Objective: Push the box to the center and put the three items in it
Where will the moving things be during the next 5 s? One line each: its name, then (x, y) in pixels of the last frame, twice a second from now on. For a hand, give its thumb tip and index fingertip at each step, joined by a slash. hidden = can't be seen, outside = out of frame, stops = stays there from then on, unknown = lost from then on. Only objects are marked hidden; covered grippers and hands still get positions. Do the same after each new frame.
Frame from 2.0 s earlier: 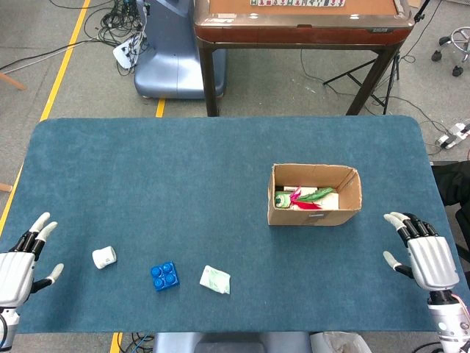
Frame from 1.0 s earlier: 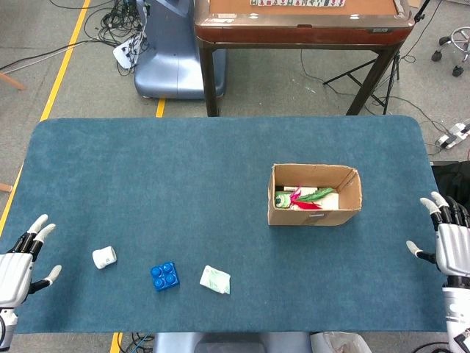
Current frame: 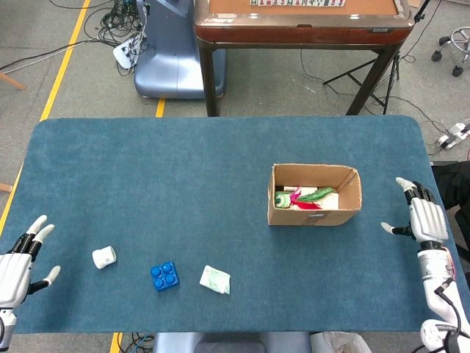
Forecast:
cardboard box: (314, 195) (314, 195) (314, 195) (298, 196) (277, 199) (250, 202) (228, 204) (208, 208) stops
left robot hand: (59, 267)/(53, 226) (59, 268)/(54, 226) (58, 268)/(52, 226) (53, 267)/(46, 225) (49, 266)/(41, 224) (44, 265)/(35, 224) (43, 265)/(34, 224) (43, 266)/(35, 225) (48, 267)/(40, 226) (55, 271)/(52, 232) (72, 277)/(74, 238)
right robot hand: (382, 224)/(397, 179) (373, 227)/(386, 184) (352, 227)/(365, 186) (328, 229)/(342, 190) (309, 234)/(320, 194) (290, 240)/(295, 199) (274, 241)/(274, 199) (258, 244)/(255, 201) (299, 238)/(295, 192) (343, 246)/(342, 196) (360, 265)/(360, 214)

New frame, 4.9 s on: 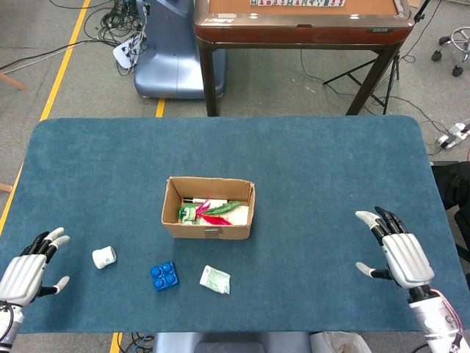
small white bottle: (104, 257) (104, 257) (104, 257) (104, 257) (104, 256) (104, 256) (105, 252) (97, 240) (111, 222) (146, 211) (171, 209)
left robot hand: (68, 277)/(69, 238) (90, 276)/(93, 238) (94, 271)/(96, 235) (102, 271)/(104, 239) (103, 269)/(106, 241) (102, 267)/(104, 243) (104, 263)/(104, 241) (97, 253)/(94, 229) (110, 235)/(108, 209) (145, 224)/(145, 198) (168, 222)/(171, 196)
right robot hand: (357, 264)/(356, 213) (373, 269)/(377, 216) (374, 270)/(377, 216) (373, 270)/(378, 216) (374, 269)/(379, 215) (374, 269)/(379, 215) (374, 268)/(379, 215) (374, 268)/(379, 215) (374, 268)/(379, 214) (376, 267)/(381, 213) (380, 265)/(388, 211)

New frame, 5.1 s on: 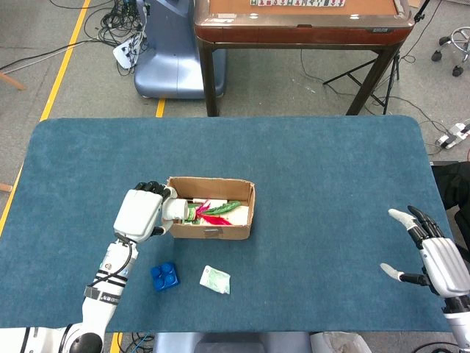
small white bottle: (175, 209) (192, 220) (185, 222) stops
blue toy brick: (164, 276) (164, 276) (164, 276) (164, 276) (164, 276) (164, 276) (164, 276) (164, 276) (160, 279) (157, 281) (150, 261)
left robot hand: (171, 222)/(175, 196) (171, 227)/(178, 175) (150, 249)/(159, 207) (127, 279)/(132, 252) (131, 299)/(145, 271) (140, 301)/(165, 275) (150, 295)/(177, 274) (152, 288)/(176, 269) (153, 287)/(173, 273) (150, 290)/(171, 274) (140, 275)/(160, 251)
right robot hand: (381, 265)/(389, 210) (383, 265)/(391, 210) (386, 265)/(396, 210) (393, 263)/(407, 209) (394, 263)/(408, 208) stops

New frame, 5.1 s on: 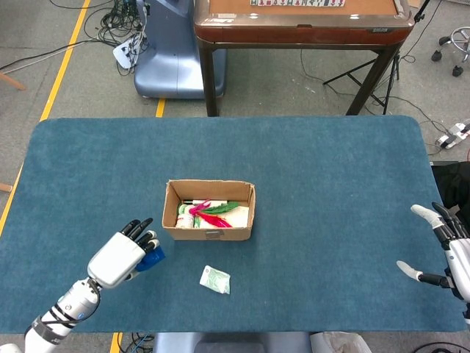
blue toy brick: (148, 256) (154, 231) (191, 219) (227, 213) (235, 213) stops
left robot hand: (138, 271)/(157, 245) (144, 248)/(161, 218) (166, 236)/(187, 200) (177, 238)/(204, 193) (162, 268)/(188, 228) (151, 299)/(172, 268) (155, 308)/(178, 279) (172, 306)/(195, 279) (185, 305)/(207, 278) (196, 304)/(219, 276) (202, 302)/(227, 273)
right robot hand: (397, 262)/(411, 207) (394, 263)/(408, 207) (394, 262)/(407, 208) (394, 263)/(406, 208) (397, 261)/(411, 206) (401, 261)/(416, 206) (407, 263)/(424, 207) (419, 265)/(440, 209) (437, 268)/(462, 211) (450, 272)/(469, 214) (456, 273)/(469, 215)

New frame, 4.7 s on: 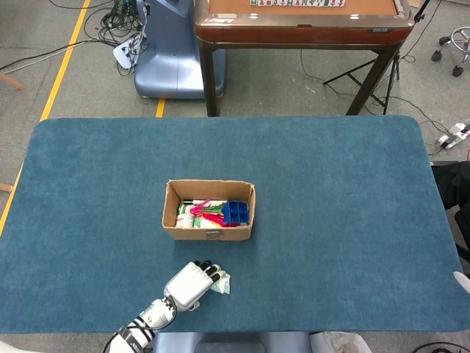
white and green packet: (215, 279) (215, 279) (215, 280) (217, 282) (217, 286) (217, 285) (192, 265) (175, 240) (189, 214) (198, 220) (201, 222)
left robot hand: (199, 303)/(224, 274) (204, 301)/(229, 272) (209, 296)/(228, 273) (211, 293)/(228, 274) (214, 291)/(226, 277) (213, 288)/(222, 277) (187, 269)/(193, 258) (169, 246)/(173, 233) (182, 222)/(187, 206) (177, 231)/(188, 193) (145, 250)/(157, 206)
right robot hand: (454, 273)/(469, 215) (457, 273)/(469, 215) (457, 272)/(469, 215) (457, 271)/(469, 214) (457, 270)/(469, 213) (455, 270)/(469, 212) (448, 268)/(469, 210) (440, 268)/(469, 208) (436, 264)/(464, 207) (428, 263)/(454, 207) (414, 260)/(434, 205)

